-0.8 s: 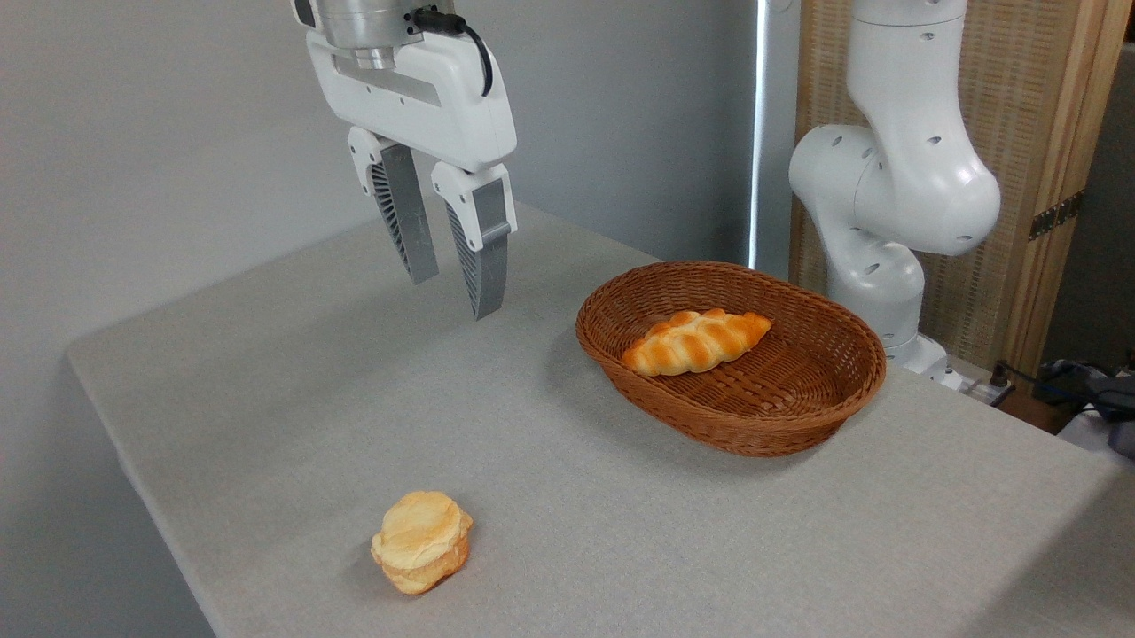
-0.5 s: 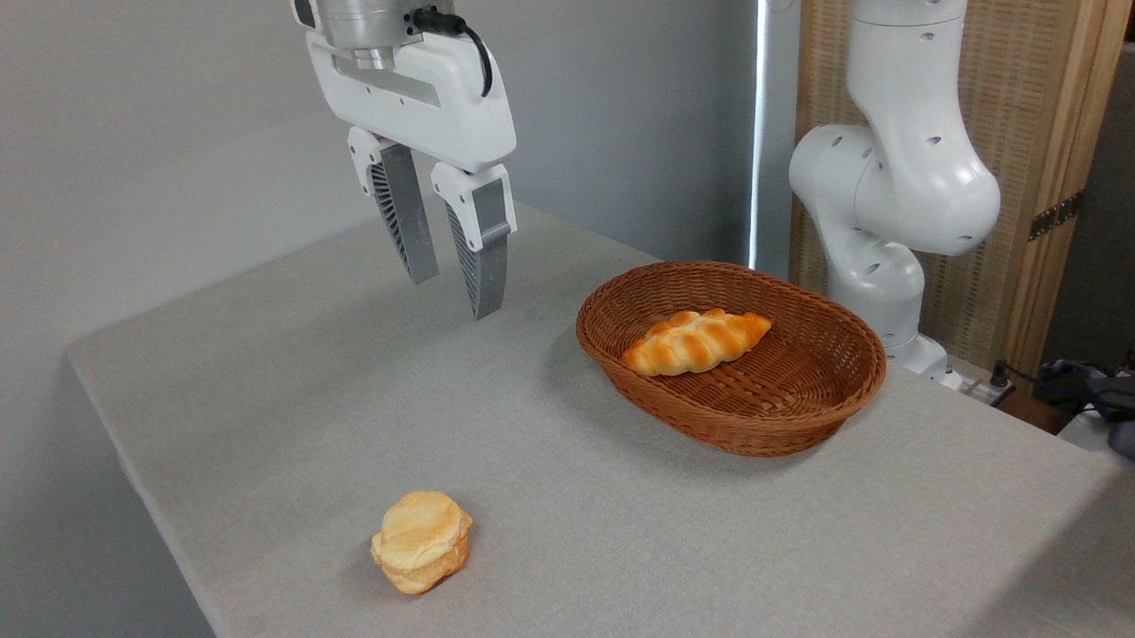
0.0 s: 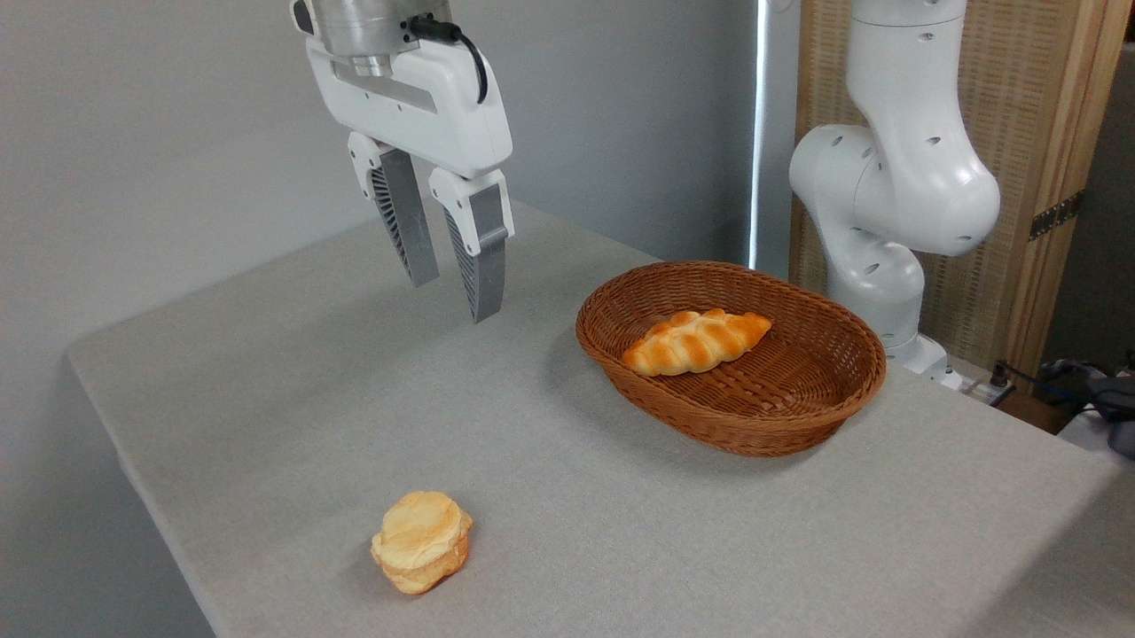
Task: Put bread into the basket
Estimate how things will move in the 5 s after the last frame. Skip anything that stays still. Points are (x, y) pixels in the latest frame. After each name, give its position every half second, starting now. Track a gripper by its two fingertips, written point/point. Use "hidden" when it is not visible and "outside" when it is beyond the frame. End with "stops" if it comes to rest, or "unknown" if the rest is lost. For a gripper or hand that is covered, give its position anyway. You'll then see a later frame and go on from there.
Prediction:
round golden bread bun: (422, 541) (422, 541) (422, 541) (422, 542) (426, 548) (425, 550) (422, 549) (419, 547) (424, 510) (511, 370) (643, 303)
white gripper with gray fingers: (426, 282)/(484, 319) (422, 324)/(481, 363) (417, 395)/(466, 434) (411, 466)/(452, 505) (413, 519)/(447, 558) (412, 532)/(444, 572) (410, 534)/(440, 575) (410, 533)/(435, 571) (416, 499)/(439, 530) (497, 365)/(531, 386) (625, 301)/(663, 318)

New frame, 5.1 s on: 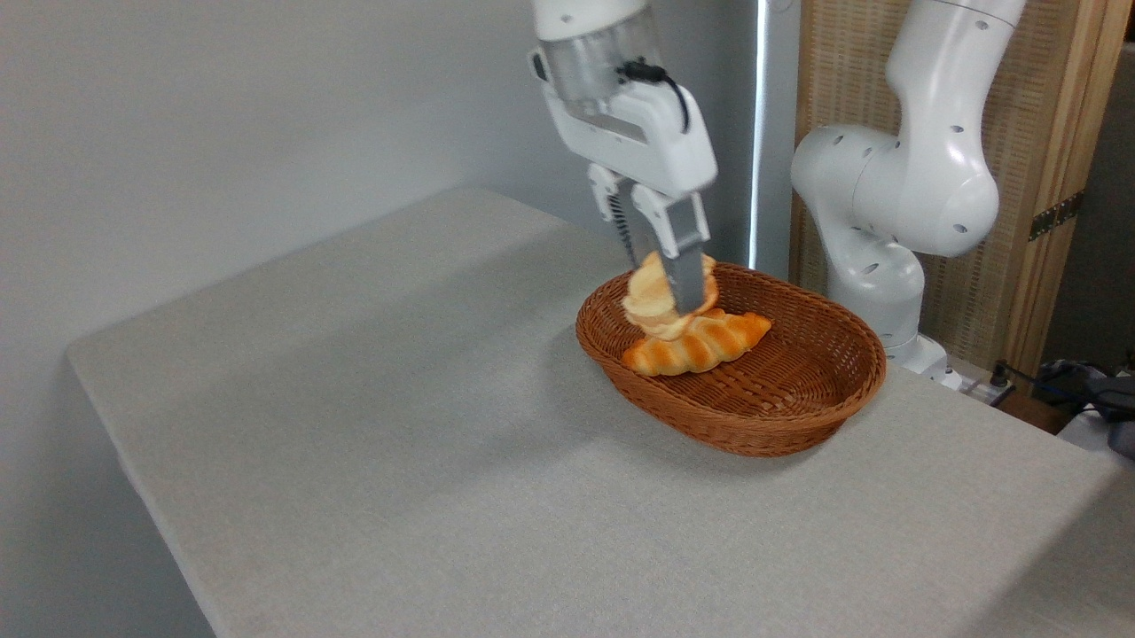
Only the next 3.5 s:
round golden bread bun: (670, 294) (701, 328) (732, 362) (744, 372) stops
white gripper with gray fingers: (653, 292)/(690, 308) (683, 315)/(716, 331) (713, 339)/(743, 353) (612, 289)/(657, 322) (522, 275)/(574, 316) (439, 284)/(493, 326) (406, 287)/(461, 330) (413, 287)/(469, 330)

